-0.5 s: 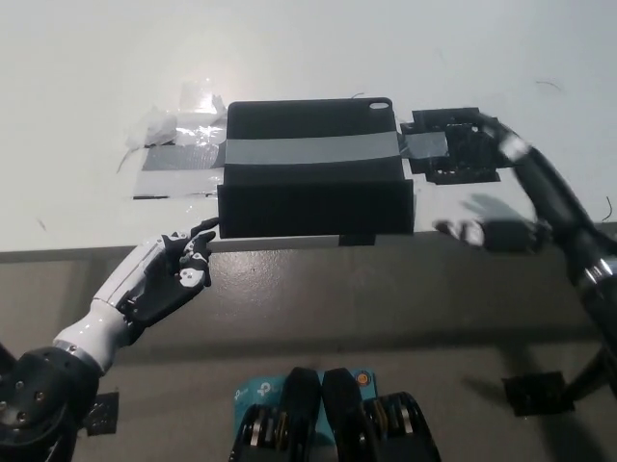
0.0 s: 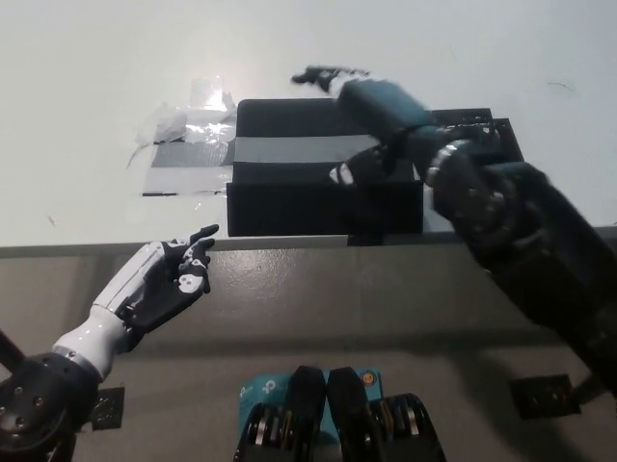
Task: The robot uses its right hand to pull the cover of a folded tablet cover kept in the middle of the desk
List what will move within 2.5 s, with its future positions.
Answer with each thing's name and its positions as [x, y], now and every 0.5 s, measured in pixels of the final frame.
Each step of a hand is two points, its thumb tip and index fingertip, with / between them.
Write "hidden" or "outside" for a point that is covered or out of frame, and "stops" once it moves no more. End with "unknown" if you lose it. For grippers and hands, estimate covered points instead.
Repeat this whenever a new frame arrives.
black tablet cover: [324, 167] [319, 167] [316, 170] [316, 178] [316, 187] [319, 191]
left robot hand: [212, 241]/[218, 227] [214, 242]/[220, 228] [215, 237]/[221, 223] [214, 219]/[220, 205] [212, 204]/[219, 190] [211, 216]/[217, 201]
right robot hand: [331, 175]/[293, 79] [365, 216]/[326, 155] [344, 247]/[312, 190] [351, 277]/[323, 222] [389, 296]/[371, 241] [430, 292]/[416, 243]

